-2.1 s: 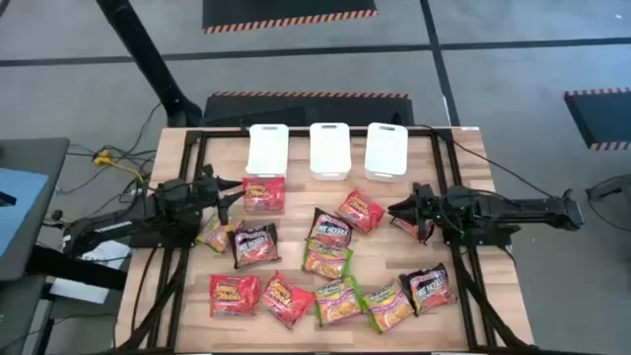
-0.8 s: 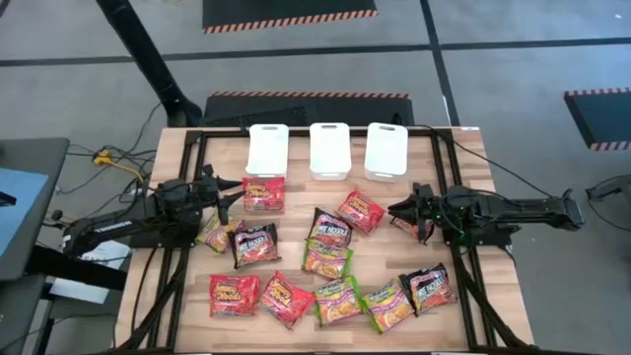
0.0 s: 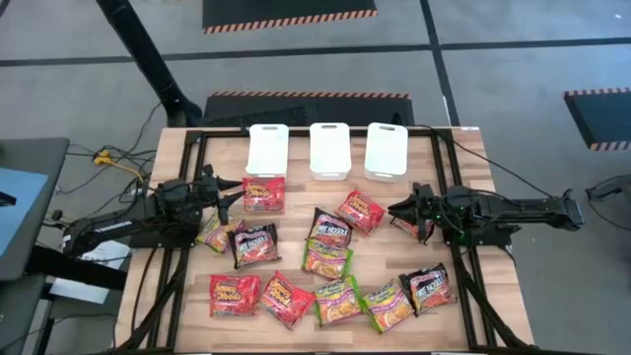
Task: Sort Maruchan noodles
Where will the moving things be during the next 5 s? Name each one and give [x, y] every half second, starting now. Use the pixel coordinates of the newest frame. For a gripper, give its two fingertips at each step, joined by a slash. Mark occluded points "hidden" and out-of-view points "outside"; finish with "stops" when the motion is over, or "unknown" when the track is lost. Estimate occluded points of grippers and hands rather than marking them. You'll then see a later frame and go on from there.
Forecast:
robot's left gripper: [244, 185]/[247, 192] [244, 185]/[247, 192] [244, 184]/[247, 192] [244, 184]/[247, 192] [244, 185]/[247, 192] [244, 185]/[247, 192] [245, 186]/[247, 192] [236, 178]/[239, 185] [235, 187]/[239, 196] [237, 204]/[246, 218] [242, 222]/[252, 239]

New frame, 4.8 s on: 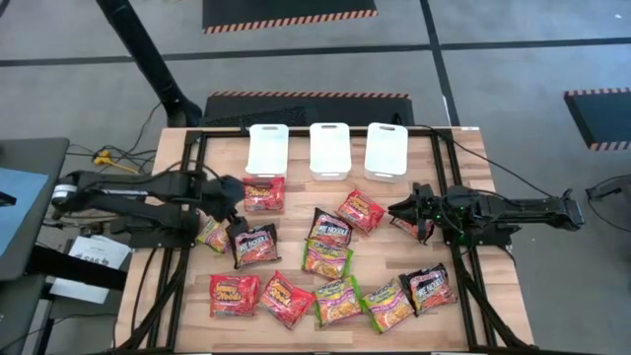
black noodle packet: [253, 246] [253, 246] [254, 246] [255, 247] [256, 248] [255, 245] [259, 224] [262, 190] [264, 153] [270, 137] [268, 133]
robot's left gripper: [239, 215]/[250, 231] [246, 230]/[255, 248] [252, 234]/[260, 254] [254, 238]/[261, 252] [255, 242]/[257, 246] [257, 242]/[257, 242] [257, 220]/[257, 220] [255, 184]/[255, 184] [258, 151]/[258, 151] [267, 134]/[267, 134] [266, 131]/[266, 131]

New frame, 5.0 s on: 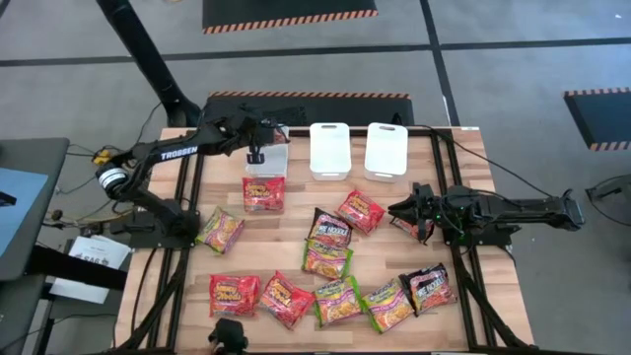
robot's left gripper: [266, 131]/[266, 131] [267, 132]/[267, 132] [263, 132]/[263, 132] [265, 131]/[265, 134] [262, 128]/[263, 136] [263, 126]/[267, 136] [279, 152]/[280, 161] [294, 173]/[296, 182] [297, 189]/[301, 198] [304, 207]/[307, 216] [312, 225]/[315, 233]
robot's right gripper: [389, 213]/[389, 208] [389, 213]/[389, 208] [389, 213]/[389, 208] [389, 213]/[389, 208] [389, 213]/[389, 208] [389, 213]/[389, 208] [389, 213]/[389, 208] [389, 213]/[389, 208] [389, 212]/[389, 207] [390, 224]/[388, 210] [394, 234]/[389, 219]

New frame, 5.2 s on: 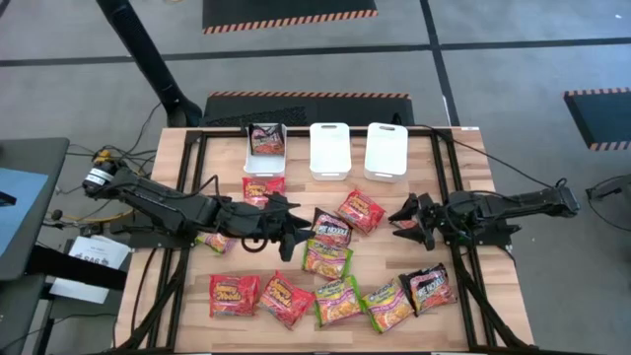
robot's left gripper: [312, 224]/[316, 232] [313, 218]/[316, 227] [314, 211]/[318, 221] [316, 215]/[318, 225] [310, 213]/[312, 222] [308, 214]/[309, 223] [307, 213]/[309, 222] stops
robot's right gripper: [394, 233]/[389, 219] [392, 213]/[389, 203] [420, 186]/[408, 177] [421, 184]/[412, 170] [398, 243]/[390, 231] [393, 280]/[386, 266] [396, 306]/[391, 289] [391, 308]/[382, 288] [392, 306]/[384, 286] [390, 302]/[383, 283] [387, 294]/[385, 287]

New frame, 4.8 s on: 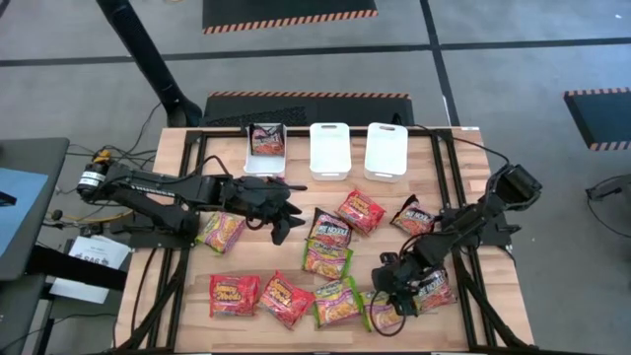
green and yellow noodle packet: [384, 308] [382, 306] [381, 301] [375, 279] [370, 237] [366, 184] [379, 125] [385, 115] [384, 124] [385, 131] [387, 133]
robot's left gripper: [302, 213]/[305, 222] [302, 213]/[305, 222] [302, 212]/[305, 222] [302, 212]/[305, 222] [303, 203]/[305, 212] [301, 182]/[305, 190] [295, 159]/[300, 166] [290, 148]/[296, 154] stops
robot's right gripper: [388, 298]/[384, 282] [387, 291]/[387, 290] [387, 287]/[387, 287] [383, 268]/[383, 268] [385, 226]/[385, 226] [383, 177]/[383, 177] [395, 119]/[395, 119] [399, 110]/[400, 110] [397, 119]/[397, 119] [394, 123]/[394, 123] [393, 125]/[395, 121]

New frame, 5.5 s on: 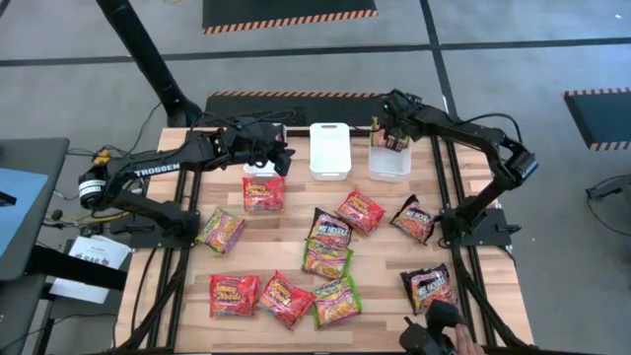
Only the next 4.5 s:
robot's left gripper: [288, 144]/[295, 150] [289, 145]/[295, 151] [289, 145]/[295, 151] [289, 148]/[294, 155] [287, 177]/[289, 184] [281, 203]/[281, 213] [278, 233]/[274, 246] [282, 254]/[277, 268] [293, 272]/[287, 284] [294, 278]/[288, 289]
robot's right gripper: [396, 126]/[400, 116] [394, 128]/[398, 116] [399, 130]/[403, 118] [398, 125]/[403, 113] [391, 128]/[399, 116] [379, 149]/[388, 137] [364, 190]/[372, 179] [365, 224]/[372, 212] [367, 229]/[373, 217] [367, 229]/[373, 217]

